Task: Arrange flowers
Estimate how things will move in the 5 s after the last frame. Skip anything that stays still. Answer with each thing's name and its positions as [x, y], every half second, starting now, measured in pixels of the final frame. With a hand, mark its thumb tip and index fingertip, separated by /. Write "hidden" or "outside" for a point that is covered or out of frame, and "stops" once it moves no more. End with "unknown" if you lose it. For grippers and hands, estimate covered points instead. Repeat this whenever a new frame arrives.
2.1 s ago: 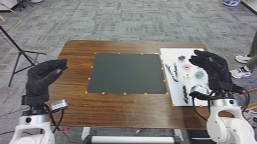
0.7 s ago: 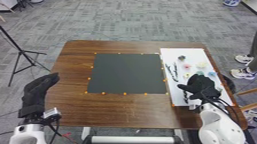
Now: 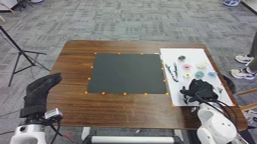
straight dark green leafy sprig: [185, 94] [185, 95] [184, 95] [184, 96] [184, 96] [184, 96] [184, 96] [186, 96] [172, 88] [154, 81] [132, 76]
left robot hand: [61, 78]/[60, 74] [60, 78]/[60, 73] [60, 77]/[59, 73] [59, 77]/[59, 72] [60, 77]/[59, 72] [60, 77]/[60, 72] [61, 77]/[60, 72] [61, 77]/[61, 72] [55, 79]/[55, 75] [52, 81]/[52, 76] [54, 80]/[55, 75]
right robot hand: [181, 91]/[192, 81] [181, 89]/[191, 79] [182, 87]/[190, 77] [183, 84]/[188, 75] [179, 90]/[188, 81] [178, 94]/[186, 85] [178, 94]/[182, 87] [181, 93]/[185, 88] [168, 86]/[171, 79] [150, 78]/[152, 71] [127, 72]/[130, 65]

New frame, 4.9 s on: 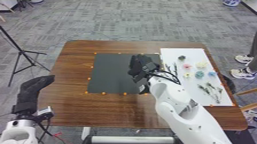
straight dark green leafy sprig: [134, 76] [125, 75] [119, 74] [116, 73] [113, 73] [111, 75] [105, 79] [104, 80] [102, 81] [100, 82] [100, 82]
left robot hand: [53, 80]/[54, 76] [58, 78]/[59, 74] [62, 77]/[63, 73] [67, 75]/[69, 71] [72, 73]/[73, 69] [73, 71]/[74, 67] [74, 70]/[75, 65] [75, 69]/[76, 65] [72, 69]/[73, 64] [69, 68]/[69, 64] [52, 84]/[51, 80]
right robot hand: [129, 72]/[131, 65] [120, 72]/[123, 64] [115, 70]/[118, 63] [112, 68]/[115, 61] [109, 67]/[112, 60] [107, 69]/[110, 62] [102, 74]/[106, 68] [101, 75]/[105, 68] [99, 75]/[105, 67] [97, 75]/[105, 66] [93, 76]/[100, 68]

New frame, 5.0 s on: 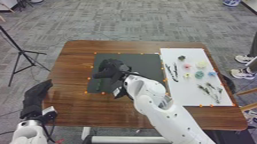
straight dark green leafy sprig: [100, 82] hidden hidden hidden hidden hidden [103, 81] [104, 80] stops
left robot hand: [52, 84]/[51, 80] [54, 82]/[54, 77] [60, 79]/[59, 74] [61, 77]/[60, 72] [61, 76]/[60, 71] [61, 74]/[59, 69] [63, 73]/[62, 68] stops
right robot hand: [93, 76]/[100, 68] [84, 83]/[88, 90] [83, 83]/[89, 93] [86, 83]/[91, 93] [91, 83]/[94, 92] [96, 83]/[97, 91] [94, 80]/[95, 88] [95, 77]/[98, 86] [95, 73]/[97, 82] [94, 72]/[96, 81] [97, 78]/[99, 86]

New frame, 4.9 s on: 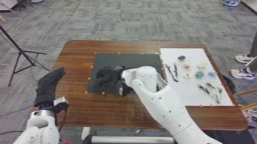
branched light green sprig: [211, 92] [211, 92] [211, 92] [211, 92] [211, 92] [211, 92] [211, 92] [213, 92] [212, 87] [198, 65] [154, 65]
right robot hand: [97, 77]/[99, 85] [97, 80]/[97, 89] [92, 74]/[94, 82] [138, 48]/[140, 40] [186, 50]/[194, 41] [210, 74]/[220, 68] [211, 86]/[219, 80] [208, 89]/[214, 84] [207, 85]/[212, 80] [193, 64]/[198, 59] [150, 63]/[154, 57]

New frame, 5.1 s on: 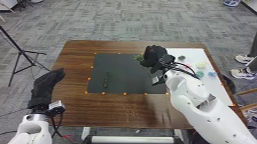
branched light green sprig: [145, 65] [129, 78] [120, 83] [122, 82] stops
left robot hand: [65, 74]/[63, 68] [67, 74]/[66, 68] [71, 73]/[70, 68] [72, 73]/[72, 68] [73, 73]/[73, 68] [73, 73]/[73, 68] [73, 73]/[72, 68] stops
right robot hand: [141, 63]/[145, 57] [125, 75]/[127, 68] [119, 79]/[121, 72] [120, 77]/[122, 71] [119, 77]/[123, 70] [114, 71]/[120, 64] [113, 70]/[120, 64] [123, 77]/[130, 72] [127, 83]/[134, 78] [126, 87]/[134, 82] [124, 87]/[131, 82]

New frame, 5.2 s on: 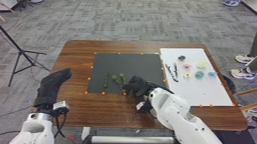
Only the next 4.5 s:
forked dark green sprig: [172, 72] [172, 72] [172, 72] [172, 72] [172, 72] [172, 72] [172, 72] [172, 72] [172, 72] [171, 67]
right robot hand: [123, 87]/[130, 82] [144, 69]/[153, 63] [156, 62]/[166, 54] [161, 62]/[173, 51] [164, 64]/[176, 54] [165, 68]/[176, 58] [167, 70]/[174, 61] [169, 70]/[172, 63] [168, 70]/[170, 63] [166, 64]/[169, 57]

